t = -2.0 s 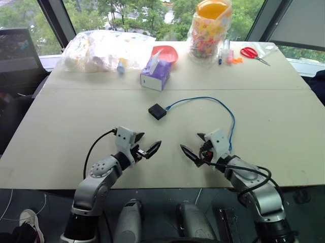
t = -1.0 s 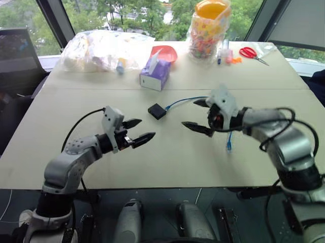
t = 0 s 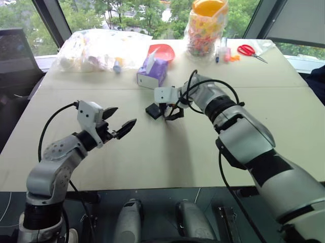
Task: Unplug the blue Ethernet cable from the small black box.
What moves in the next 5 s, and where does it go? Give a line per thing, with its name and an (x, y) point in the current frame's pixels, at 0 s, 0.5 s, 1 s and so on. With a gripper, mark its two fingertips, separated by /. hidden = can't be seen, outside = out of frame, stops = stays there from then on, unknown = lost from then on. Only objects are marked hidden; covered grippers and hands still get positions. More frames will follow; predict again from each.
small black box: (154, 111) (148, 112) (148, 113) (147, 113) (146, 112) (146, 113) (145, 113) (144, 113) (144, 114) (143, 115) (146, 105)
left gripper: (118, 108)/(137, 119) (113, 110)/(133, 121) (111, 108)/(131, 119) (116, 107)/(135, 119) (121, 107)/(140, 119) (120, 109)/(139, 121) (118, 111)/(138, 123) (116, 113)/(136, 125) (119, 111)/(138, 123) (121, 109)/(140, 121) (124, 105)/(142, 117)
right gripper: (160, 108)/(165, 119) (152, 109)/(157, 117) (147, 113)/(151, 121) (146, 112)/(151, 119) (146, 110)/(151, 116) (147, 110)/(153, 118) (148, 111)/(153, 121) (142, 115)/(146, 127) (142, 115)/(145, 125) (142, 116)/(144, 123) (147, 107)/(149, 111)

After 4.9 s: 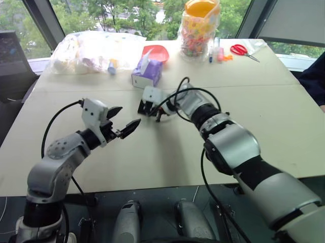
small black box: (146, 108) (147, 95) (146, 96) (145, 101) (142, 106) (143, 109) (144, 109) (144, 110) (145, 114) stops
blue Ethernet cable: hidden (210, 108) (208, 110) (207, 111) (208, 118) (210, 123) (213, 126) (216, 130) (218, 132) stops
left gripper: (123, 107)/(141, 119) (131, 97)/(144, 111) (140, 94)/(151, 108) (150, 99)/(154, 108) (148, 104)/(150, 111) (149, 107)/(151, 115) (150, 106)/(153, 115) (150, 108)/(152, 117) (151, 112)/(152, 121) stops
right gripper: (146, 110)/(148, 113) (153, 96)/(153, 101) (155, 97)/(154, 103) (155, 102)/(154, 108) (162, 99)/(160, 124) (159, 102)/(157, 124) (157, 108)/(155, 124) (158, 113)/(155, 122) (158, 117)/(155, 124) (158, 115)/(156, 128) (158, 114)/(157, 125)

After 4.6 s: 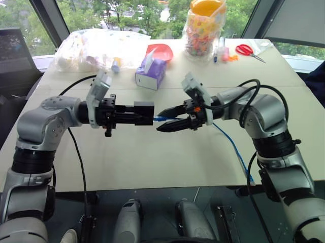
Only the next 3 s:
small black box: (144, 113) (143, 113) (141, 112) (142, 115) (165, 117) (170, 116) (166, 120)
blue Ethernet cable: (219, 133) (219, 132) (218, 131) (229, 129) (249, 130) stops
left gripper: (150, 111)/(151, 120) (148, 110)/(150, 120) (147, 110)/(149, 119) (148, 112)/(150, 121) (169, 115)/(171, 121) (170, 113)/(175, 121) (158, 113)/(170, 128)
right gripper: (157, 115)/(156, 129) (158, 113)/(157, 124) (159, 112)/(157, 119) (176, 101)/(175, 105) (197, 99)/(196, 102) (201, 104)/(199, 110) (212, 112)/(200, 131)

